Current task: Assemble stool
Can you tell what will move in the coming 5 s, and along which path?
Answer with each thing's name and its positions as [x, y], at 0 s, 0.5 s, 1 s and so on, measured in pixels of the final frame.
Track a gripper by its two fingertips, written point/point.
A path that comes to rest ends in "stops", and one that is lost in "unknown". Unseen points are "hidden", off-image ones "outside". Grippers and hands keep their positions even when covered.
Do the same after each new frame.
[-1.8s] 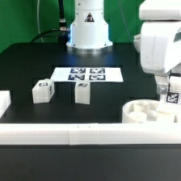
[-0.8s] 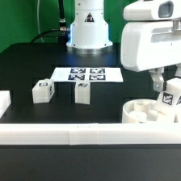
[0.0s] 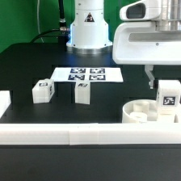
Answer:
white stool leg: [168, 98] [165, 97] [164, 94] [163, 94] stops
gripper: [159, 88]/[178, 89] [160, 88]/[178, 90] [167, 87]/[179, 90] [173, 87]/[175, 91] [176, 85]/[174, 92] [175, 72]/outside [162, 74]/outside [159, 75]/outside [155, 77]/outside [154, 82]/outside [154, 92]/[174, 84]

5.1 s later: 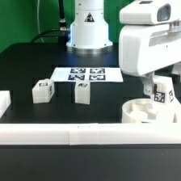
white stool leg: [162, 93] [162, 93] [162, 93] [165, 94] [167, 94] [169, 95] [169, 95] [170, 96] [169, 95] [167, 94] [166, 94]
round white stool seat: [149, 114] [148, 114] [146, 114] [147, 115] [149, 115] [149, 114] [147, 112] [146, 110] [145, 110] [143, 110] [143, 110]
gripper: [153, 93]/[173, 85] [156, 94]/[169, 88] [155, 93]/[169, 89] [159, 91]/[177, 91] [161, 90]/[178, 92] [163, 89]/[177, 93] [171, 89]/[177, 94] [173, 89]/[173, 94] [177, 90]/[171, 93] [176, 81]/[169, 86] [169, 68]/[163, 70]

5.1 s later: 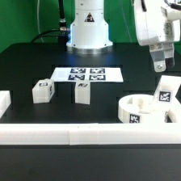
gripper: [169, 68]/[163, 70] [135, 65]/[138, 65] [120, 69]/[141, 70] [110, 72]/[140, 71] [86, 74]/[121, 75] [67, 77]/[101, 78] [61, 84]/[93, 84] [58, 85]/[89, 86] [60, 84]/[90, 84] [62, 84]/[91, 86] [64, 81]/[93, 83]

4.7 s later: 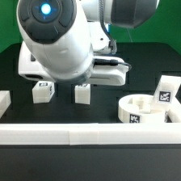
white stool leg: [83, 92] [83, 92] [83, 92] [83, 92] [85, 84] [86, 85] [96, 78] [102, 78] [115, 80] [128, 82] [133, 81]
gripper: [64, 82]/[93, 84] [68, 84]/[96, 85] [70, 93]/[98, 94] [77, 94]/[90, 95] [75, 92]/[89, 93] [78, 81]/[93, 82] [88, 78]/[104, 79] [93, 72]/[110, 73] [111, 67]/[129, 67] [123, 69]/[141, 70] [127, 66]/[146, 66]

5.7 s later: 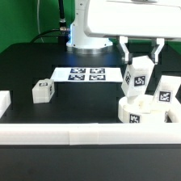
white stool leg: [137, 78] [139, 80] [135, 82] [135, 88] [138, 91] stops
gripper: [132, 63]/[148, 64] [136, 63]/[152, 64] [129, 67]/[145, 69] [130, 72]/[146, 73] [133, 76]/[148, 78] [125, 74]/[151, 77] [111, 56]/[145, 59] [107, 62]/[140, 63] [118, 60]/[151, 58] [122, 65]/[151, 61] [129, 72]/[143, 64]

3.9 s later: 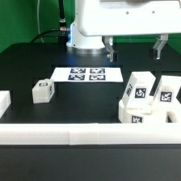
gripper: [117, 60]/[151, 59] [122, 65]/[153, 62] [127, 70]/[144, 63] [129, 73]/[136, 64] [141, 83]/[133, 72] [143, 89]/[133, 77] [138, 86]/[134, 79] [133, 85]/[136, 80] [130, 83]/[140, 80] [130, 81]/[146, 82] [131, 80]/[149, 83]

